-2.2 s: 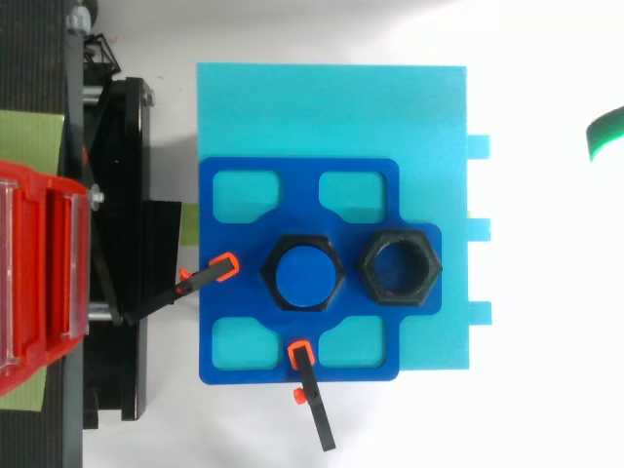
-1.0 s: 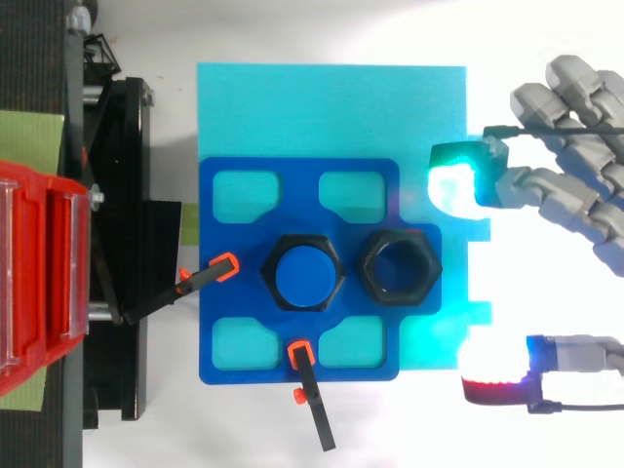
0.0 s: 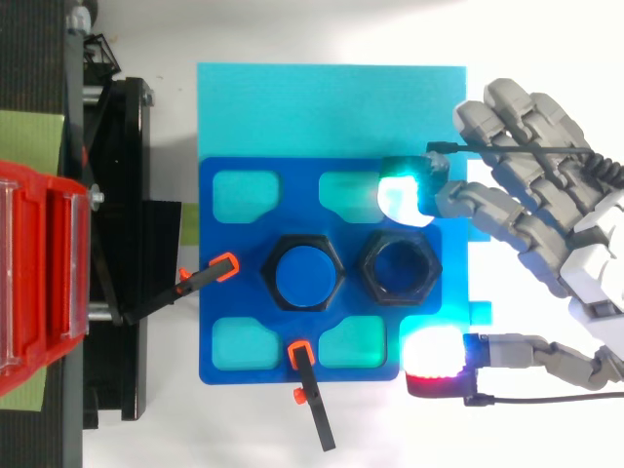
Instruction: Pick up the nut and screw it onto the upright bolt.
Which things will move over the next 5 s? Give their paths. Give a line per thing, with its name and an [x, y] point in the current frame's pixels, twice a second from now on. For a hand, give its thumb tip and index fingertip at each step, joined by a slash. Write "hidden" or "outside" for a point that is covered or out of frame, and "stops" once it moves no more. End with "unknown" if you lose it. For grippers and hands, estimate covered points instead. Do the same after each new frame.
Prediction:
black hex nut: [400, 267] [400, 267] [400, 268] [400, 270] [400, 274] [434, 261] [467, 254] [433, 256] [383, 261] [333, 265] [326, 256]
five-fingered robot hand: [428, 351]/[402, 203] [424, 347]/[398, 205] [419, 343]/[393, 206] [416, 331]/[396, 209] [415, 334]/[398, 214] [452, 327]/[432, 198] [501, 345]/[458, 166] [475, 343]/[417, 169] [431, 334]/[359, 182] [386, 325]/[301, 195] [377, 313]/[291, 187]

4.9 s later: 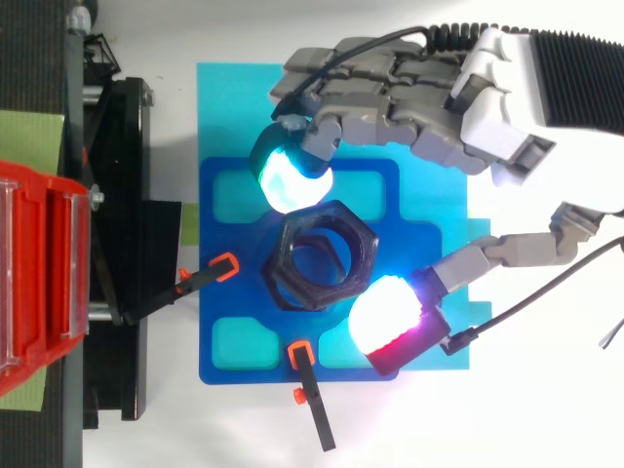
black hex nut: [327, 254] [322, 260] [321, 270] [320, 275] [319, 278] [319, 280] [320, 281] [321, 279] [320, 271] stops
five-fingered robot hand: [378, 312]/[292, 185] [374, 317]/[289, 194] [374, 324]/[288, 203] [373, 329]/[286, 208] [372, 332]/[285, 211] [372, 333]/[284, 213] [374, 334]/[284, 215] [375, 331]/[284, 214] [375, 323]/[283, 204] stops

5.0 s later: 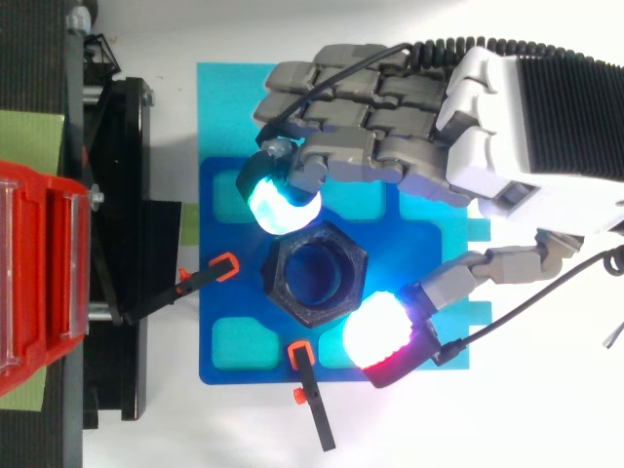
black hex nut: [317, 274] [305, 277] [312, 279] [312, 278] [306, 277] stops
five-fingered robot hand: [371, 327]/[281, 208] [354, 327]/[270, 214] [356, 321]/[278, 217] [358, 316]/[270, 206] [360, 323]/[253, 203] [358, 335]/[245, 211] [354, 345]/[241, 221] [353, 341]/[250, 224] [363, 328]/[258, 215] [377, 326]/[248, 208] [389, 328]/[241, 206]

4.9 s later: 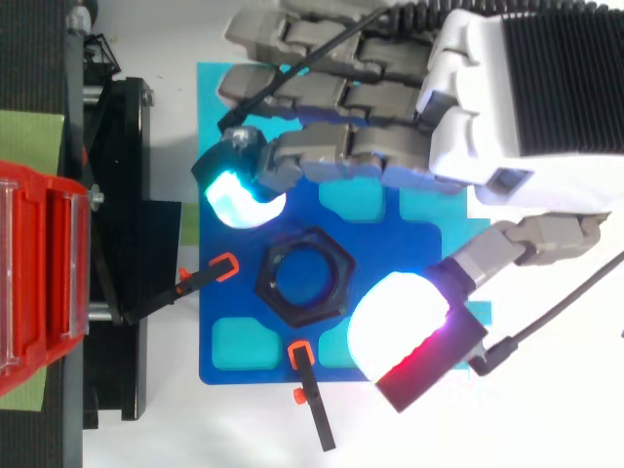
five-fingered robot hand: [389, 325]/[241, 203] [391, 339]/[240, 218] [392, 353]/[239, 234] [393, 366]/[239, 248] [390, 373]/[241, 253] [379, 372]/[239, 254] [366, 369]/[235, 254] [353, 366]/[231, 254] [360, 324]/[261, 223] [372, 271]/[300, 185] [378, 259]/[277, 159]

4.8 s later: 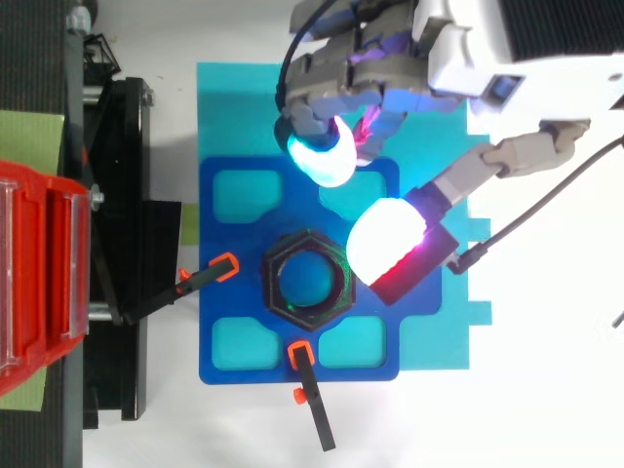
five-fingered robot hand: [379, 240]/[323, 163] [377, 288]/[209, 154] [343, 370]/[180, 251] [346, 367]/[201, 253] [349, 364]/[221, 255] [354, 346]/[248, 245] [360, 304]/[286, 215] [365, 279]/[309, 200] [361, 325]/[275, 243] [357, 371]/[242, 287] [356, 375]/[233, 292]

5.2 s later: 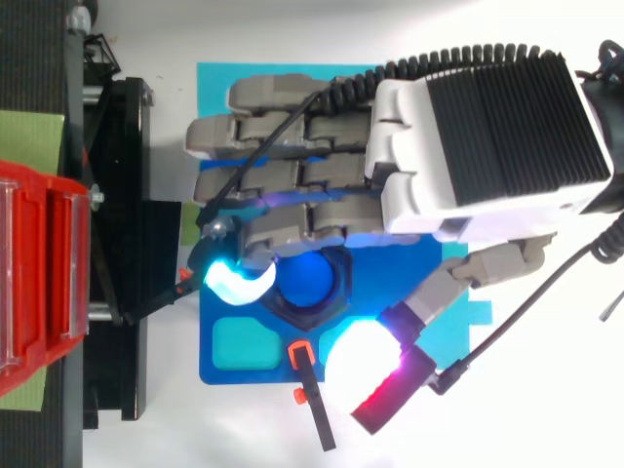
five-fingered robot hand: [357, 366]/[237, 284] [366, 290]/[261, 215] [375, 254]/[298, 185] [373, 291]/[258, 215] [367, 346]/[235, 261] [366, 361]/[236, 276] [365, 358]/[240, 276] [375, 301]/[264, 226] [382, 268]/[281, 198] [379, 307]/[244, 225] [379, 357]/[235, 274]

